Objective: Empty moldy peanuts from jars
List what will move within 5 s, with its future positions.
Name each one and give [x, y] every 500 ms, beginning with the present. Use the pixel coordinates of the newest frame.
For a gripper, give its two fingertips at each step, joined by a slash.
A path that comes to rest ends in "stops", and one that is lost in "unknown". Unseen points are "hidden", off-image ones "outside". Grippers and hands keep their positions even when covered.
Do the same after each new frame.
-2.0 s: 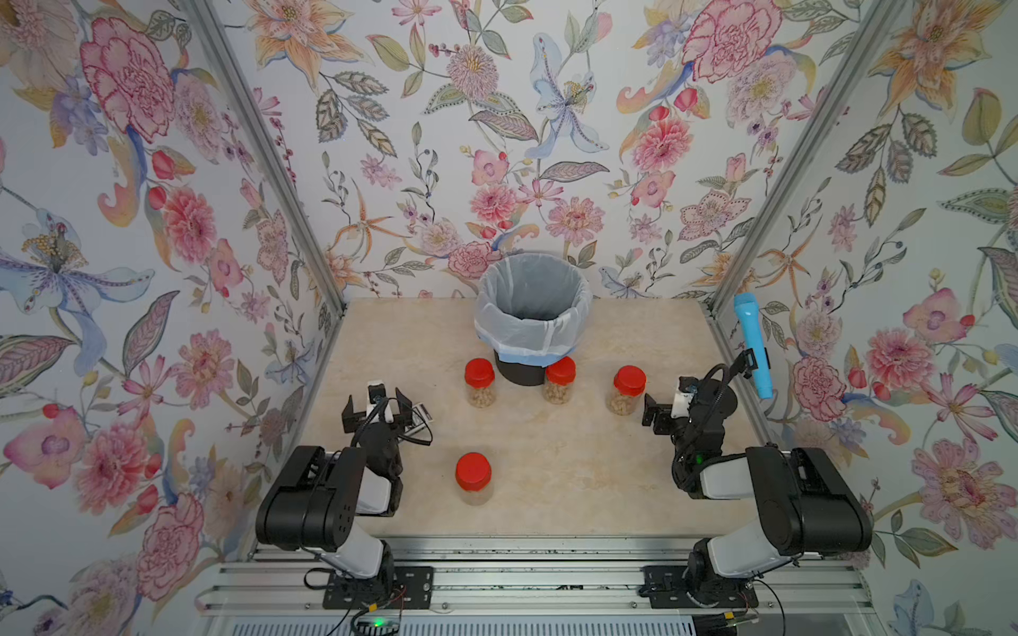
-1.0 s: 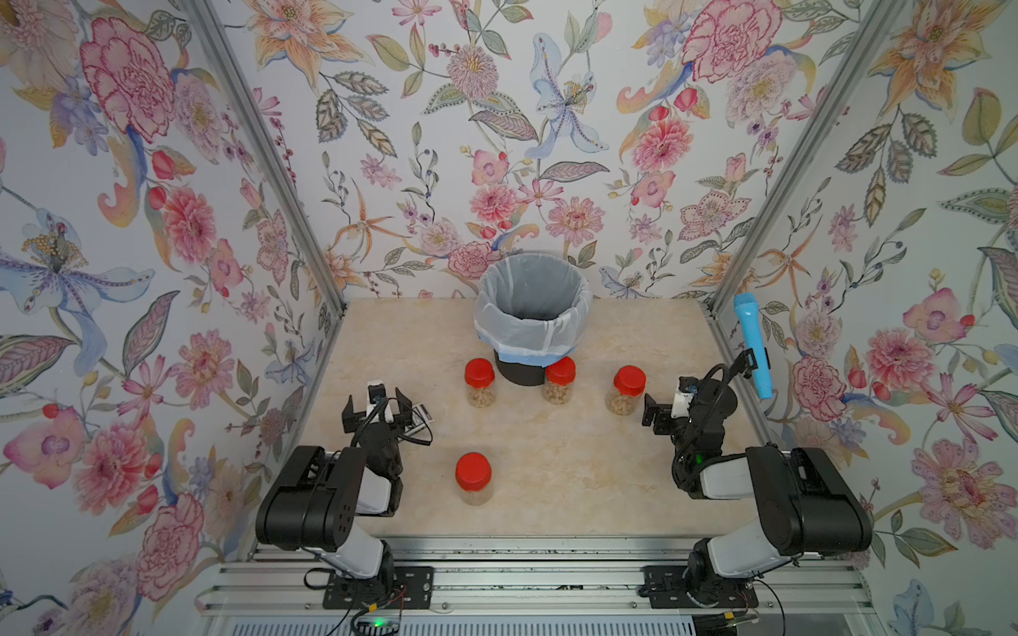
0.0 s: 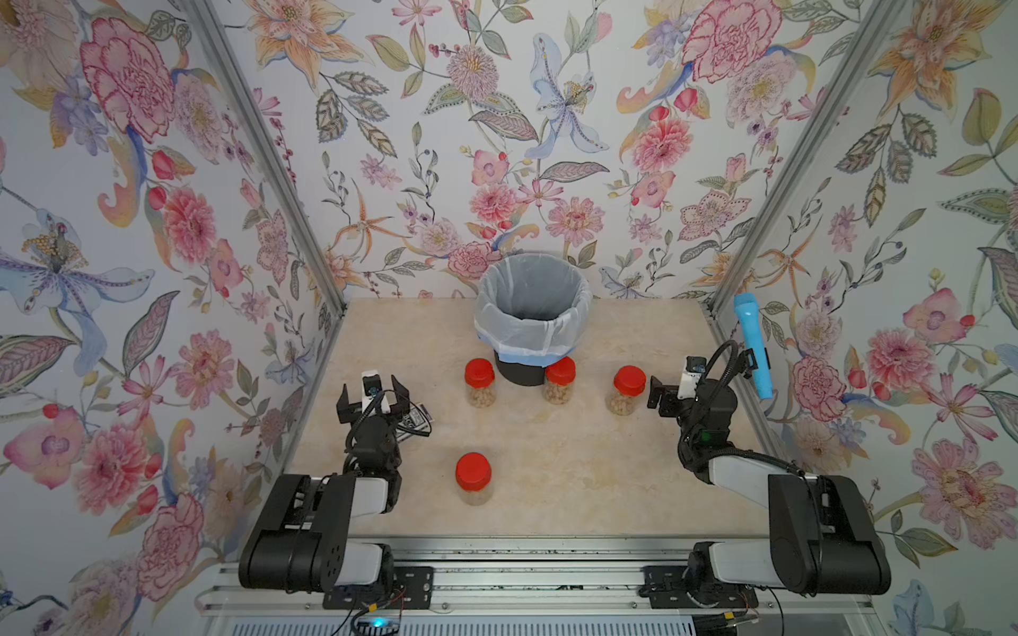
robot's left gripper: [347, 386]/[392, 378] [347, 385]/[392, 378] [350, 355]/[397, 350] [383, 266]/[430, 268] [445, 254]/[483, 261] [470, 261]/[505, 269] [471, 278]/[500, 284] [478, 282]/[494, 286] [481, 284]/[487, 285] [482, 282]/[487, 283] [470, 277]/[474, 277]
robot's right gripper: [653, 378]/[694, 380] [658, 369]/[698, 375] [645, 357]/[685, 361] [627, 315]/[661, 321] [621, 300]/[654, 308] [620, 303]/[654, 311] [619, 314]/[653, 322] [621, 320]/[656, 327] [620, 318]/[655, 324] [589, 328]/[620, 330] [560, 332]/[590, 332]

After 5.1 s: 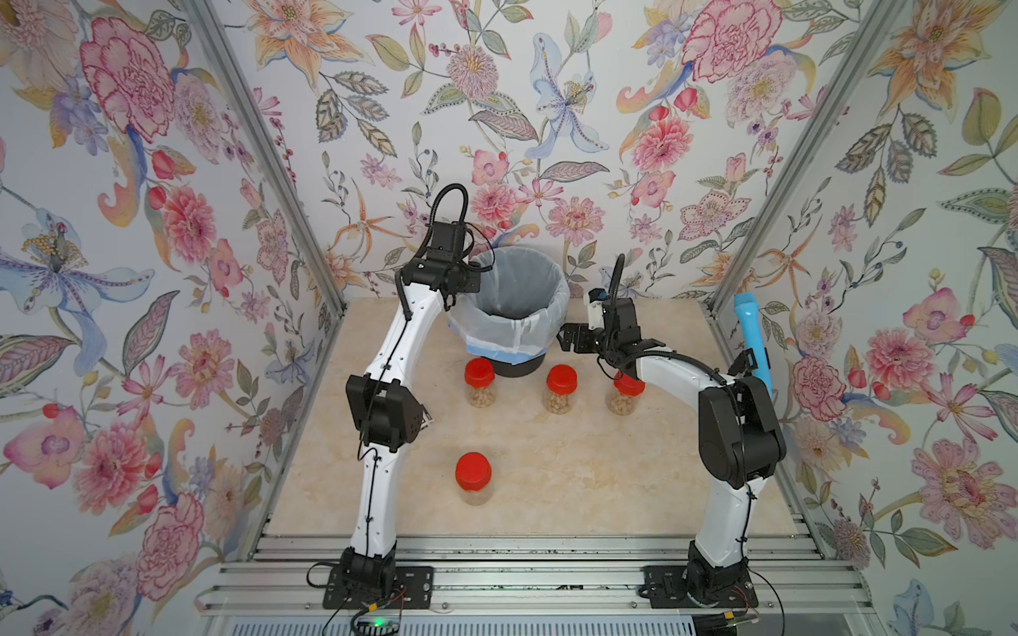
trash bin with plastic liner: [509, 310] [456, 308] [402, 320] [393, 319] stops
robot's left gripper: [463, 275]/[467, 275] [401, 282]/[405, 281] [341, 307]/[346, 305] [331, 309]/[338, 307] [316, 311]/[342, 302] [306, 308]/[350, 294] [303, 291]/[351, 279] [333, 278]/[385, 276] [368, 285]/[421, 288] [400, 307]/[449, 310] [414, 312]/[460, 319]
robot's right gripper: [556, 332]/[586, 332] [556, 327]/[587, 328] [562, 334]/[594, 335] [563, 337]/[595, 337] [560, 339]/[592, 337] [559, 338]/[591, 335] [560, 333]/[593, 329] [567, 335]/[605, 328] [569, 345]/[607, 334] [570, 362]/[608, 351] [553, 387]/[588, 372]

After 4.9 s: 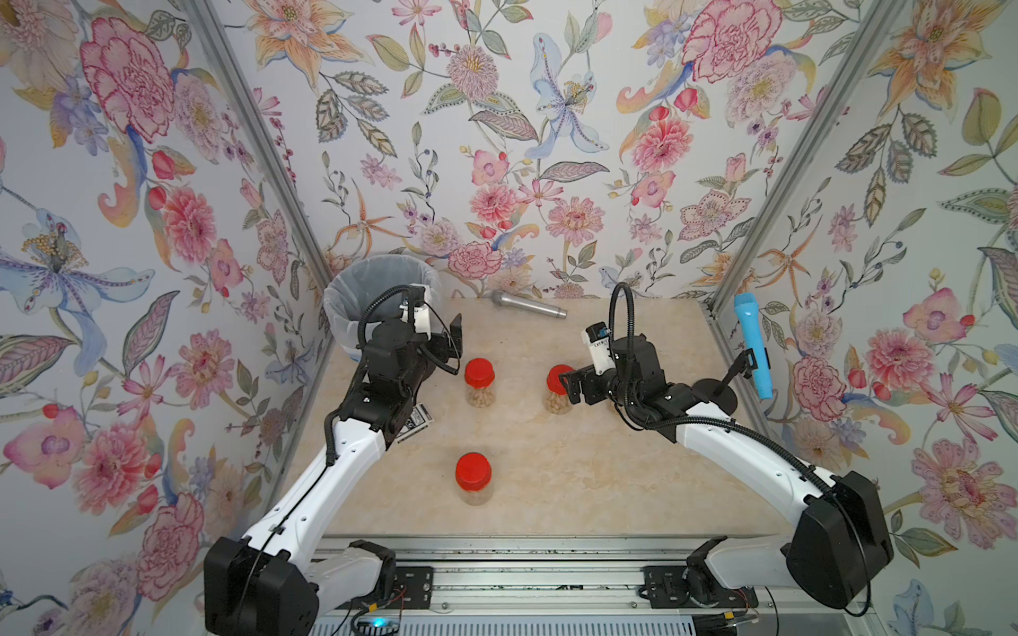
peanut jar with red lid: [474, 479] [474, 479] [474, 479] [474, 479] [474, 478] [475, 476] [477, 474] [478, 470] [500, 435] [531, 374] [530, 364]
robot's left gripper: [414, 310]/[460, 317] [417, 323]/[461, 328] [421, 332]/[464, 337] [416, 337]/[458, 340] [409, 336]/[452, 339] [407, 341]/[449, 343] [406, 341]/[449, 344] [406, 343]/[448, 345] [407, 339]/[450, 342] [441, 329]/[478, 345] [477, 341]/[506, 367]
robot's right gripper: [560, 377]/[596, 364] [521, 431]/[553, 406] [489, 484]/[518, 451] [467, 487]/[496, 453] [458, 488]/[486, 454] [455, 485]/[483, 454] [456, 481]/[480, 455] [458, 477]/[479, 454] [485, 436]/[507, 419] [517, 370]/[538, 361] [517, 356]/[535, 350]

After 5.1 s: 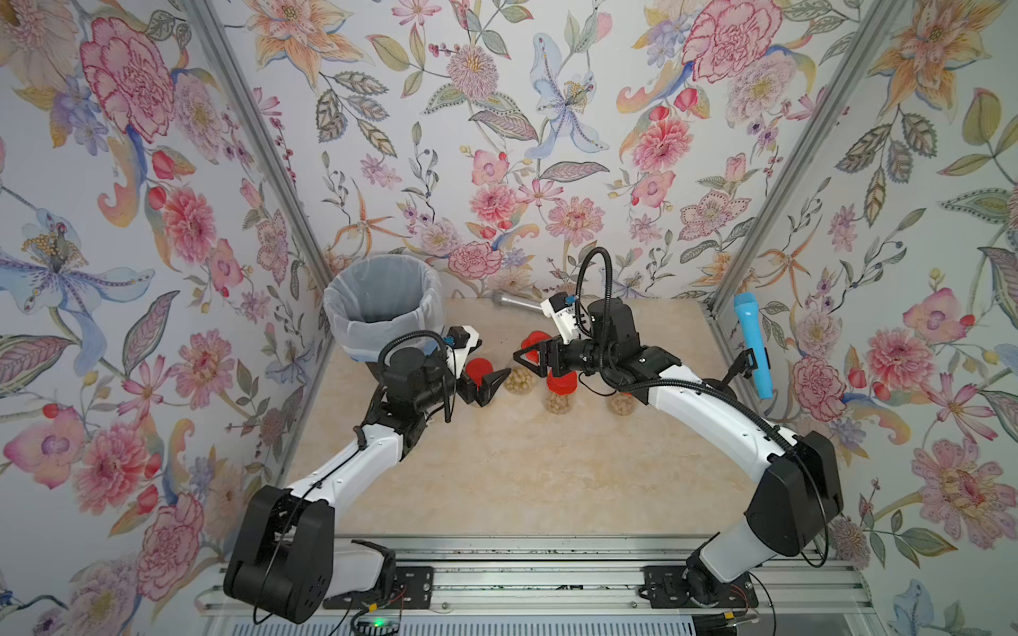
peanut jar with red lid: [530, 363] [521, 357] [518, 356] [517, 355] [516, 354] [512, 351] [503, 346] stops
robot's left gripper: [482, 343]/[510, 371] [499, 355]/[524, 385] [503, 352]/[528, 381] [508, 355]/[529, 381] [510, 356]/[529, 380] [505, 353]/[525, 375] [490, 345]/[513, 366] [483, 342]/[509, 363] stops
robot's right gripper: [515, 356]/[533, 349] [509, 348]/[526, 342] [507, 349]/[524, 344] [507, 348]/[523, 343] [507, 347]/[524, 341] [508, 353]/[529, 347] [532, 363]/[551, 361] [538, 318]/[548, 332] [518, 321]/[531, 336] [510, 328]/[525, 340] [508, 331]/[524, 338]

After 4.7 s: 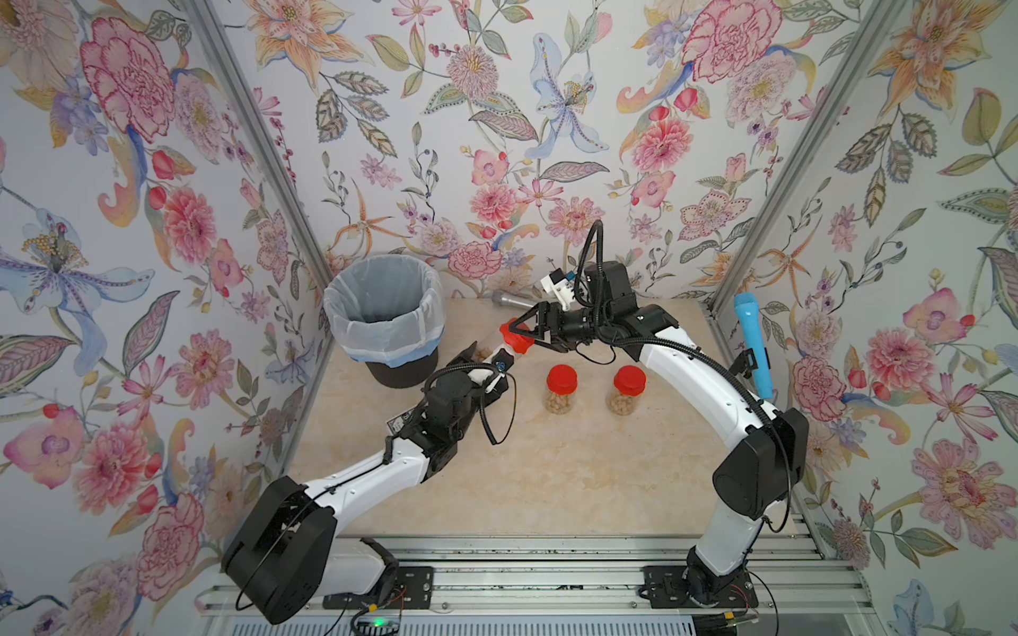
peanut jar with red lid: [499, 351] [499, 351] [499, 353] [511, 361] [516, 367] [518, 370] [520, 368] [516, 356] [503, 344] stops
robot's left gripper: [478, 344]/[503, 365] [477, 345]/[502, 365] [477, 346]/[502, 367] [491, 353]/[514, 377] [510, 361]/[530, 388] [512, 366]/[531, 394] [514, 358]/[533, 387] [504, 345]/[526, 372] [486, 336]/[512, 359] stops
robot's right gripper: [510, 328]/[525, 339] [508, 331]/[524, 339] [507, 334]/[523, 340] [516, 347]/[528, 343] [528, 360]/[534, 344] [527, 366]/[532, 347] [524, 371]/[528, 350] [531, 382]/[538, 362] [547, 338]/[564, 333] [518, 315]/[542, 323] [509, 318]/[534, 326]

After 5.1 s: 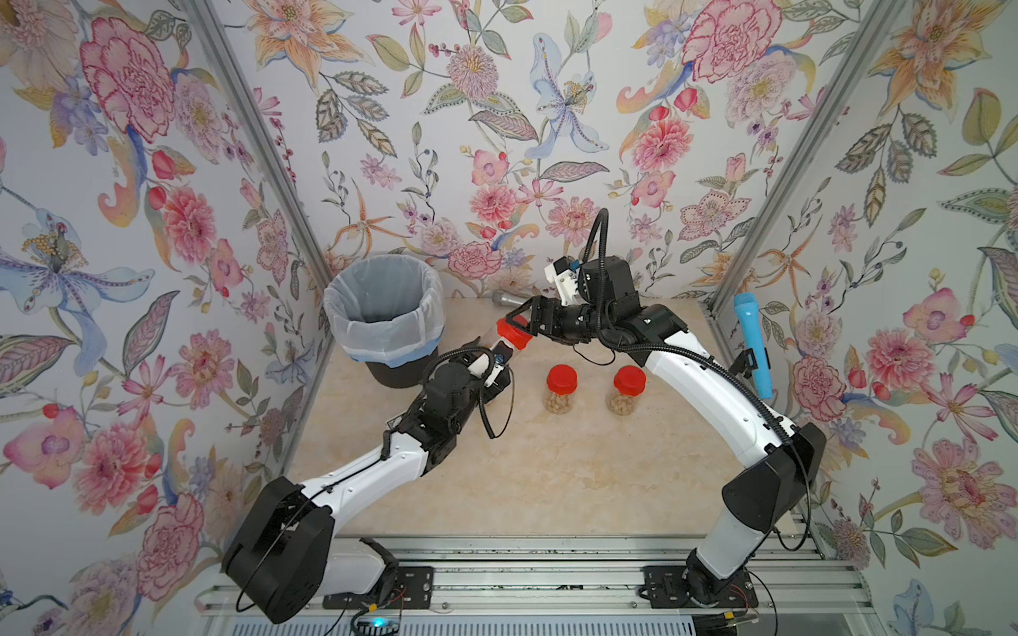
peanut jar with red lid: [498, 347] [498, 346] [499, 343] [502, 344] [507, 348] [510, 354] [511, 359] [511, 365] [512, 370] stops
robot's left gripper: [481, 339]/[506, 360] [480, 340]/[506, 361] [480, 336]/[506, 357] [483, 336]/[508, 358] [493, 340]/[516, 365] [499, 350]/[520, 377] [503, 355]/[521, 383] [505, 362]/[521, 390] [507, 367]/[522, 396] stops
robot's right gripper: [507, 319]/[532, 327] [501, 322]/[525, 330] [501, 324]/[523, 330] [504, 330]/[522, 331] [510, 339]/[520, 329] [513, 352]/[519, 336] [518, 358]/[521, 340] [521, 364]/[522, 346] [523, 369]/[524, 352] [512, 376]/[512, 354] [511, 378]/[511, 355]

